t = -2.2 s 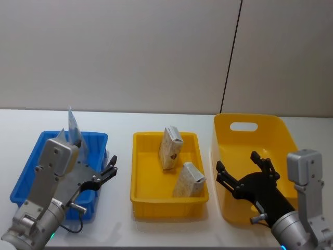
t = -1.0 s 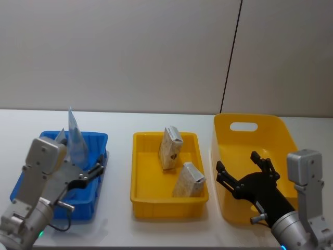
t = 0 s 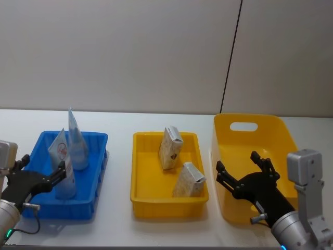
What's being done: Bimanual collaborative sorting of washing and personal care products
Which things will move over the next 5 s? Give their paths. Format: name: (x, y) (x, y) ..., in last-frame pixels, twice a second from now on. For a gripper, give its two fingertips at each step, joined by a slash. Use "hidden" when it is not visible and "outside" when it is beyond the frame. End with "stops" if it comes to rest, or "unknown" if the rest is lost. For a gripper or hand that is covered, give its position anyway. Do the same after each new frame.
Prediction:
light blue and white tube: (62, 166) (62, 166) (63, 165) (64, 164) (65, 163) (64, 161) (58, 149) (63, 144) (86, 134) (109, 125) (124, 122)
robot's left gripper: (30, 157)/(63, 164) (37, 156)/(69, 163) (44, 155)/(75, 163) (54, 154)/(77, 161) (62, 154)/(73, 157) (62, 151)/(71, 154) (57, 141)/(66, 143) (62, 136)/(71, 139) (86, 127)/(94, 130) (109, 116)/(117, 121) (125, 114)/(133, 118)

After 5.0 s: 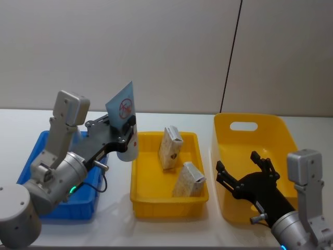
light blue and white tube: (124, 122) (129, 121) (134, 120) (138, 119) stops
robot's left gripper: (125, 114)/(133, 118) (135, 112)/(143, 117) (138, 112)/(146, 116) (139, 111)/(147, 116) (139, 111)/(148, 116) (139, 111)/(148, 116) (139, 111)/(148, 116) (139, 111)/(148, 116) (139, 111)/(148, 116) (139, 111)/(148, 116) (136, 109)/(153, 117)
robot's right gripper: (218, 163)/(252, 153) (218, 163)/(251, 153) (208, 161)/(240, 147) (186, 159)/(214, 139) (166, 158)/(189, 134) (154, 156)/(174, 131) (143, 157)/(162, 133) (134, 155)/(152, 131) (130, 150)/(147, 128) (128, 147)/(140, 131) (125, 147)/(137, 131)

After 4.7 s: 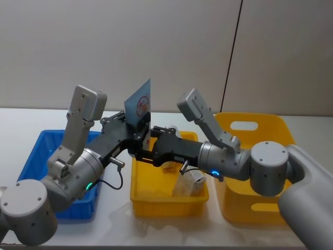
light blue and white tube: (138, 120) (140, 120) (150, 116) (159, 107) (170, 100) (193, 99) (224, 104) (253, 119) (268, 151) (272, 167) (273, 168)
robot's left gripper: (139, 111)/(148, 116) (134, 108)/(156, 119) (128, 106)/(160, 121) stops
robot's right gripper: (127, 147)/(138, 132) (125, 146)/(137, 131) (133, 140)/(146, 125) (151, 132)/(164, 118) (168, 126)/(181, 115) (188, 119)/(198, 112) (219, 118)/(227, 115) (250, 129)/(256, 128) (260, 145)/(281, 142) (252, 144)/(284, 140) (236, 139)/(268, 133)

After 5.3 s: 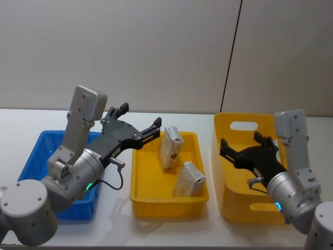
beige and white carton: (188, 182) (188, 182) (188, 182) (188, 182) (188, 182) (188, 182) (188, 182) (188, 182) (188, 182) (189, 181) (191, 166)
robot's right gripper: (222, 141)/(254, 133) (200, 152)/(231, 143) (187, 164)/(218, 157) (180, 169)/(211, 163) (173, 170)/(203, 164) (172, 171)/(202, 166) (172, 172)/(201, 167) (175, 173)/(195, 170) (182, 173)/(191, 172) (186, 168)/(190, 168) (186, 150)/(188, 150)

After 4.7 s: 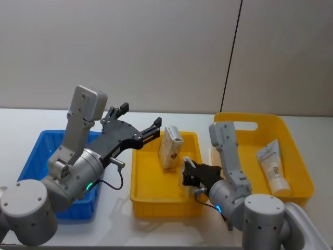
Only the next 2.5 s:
beige and white carton: (189, 178) (192, 160) (208, 143) (238, 134) (258, 144) (249, 176)
robot's right gripper: (187, 162)/(190, 162) (186, 144)/(188, 144) (204, 124)/(206, 124) (241, 115)/(243, 115) (259, 125)/(261, 125) (245, 135)/(263, 134)

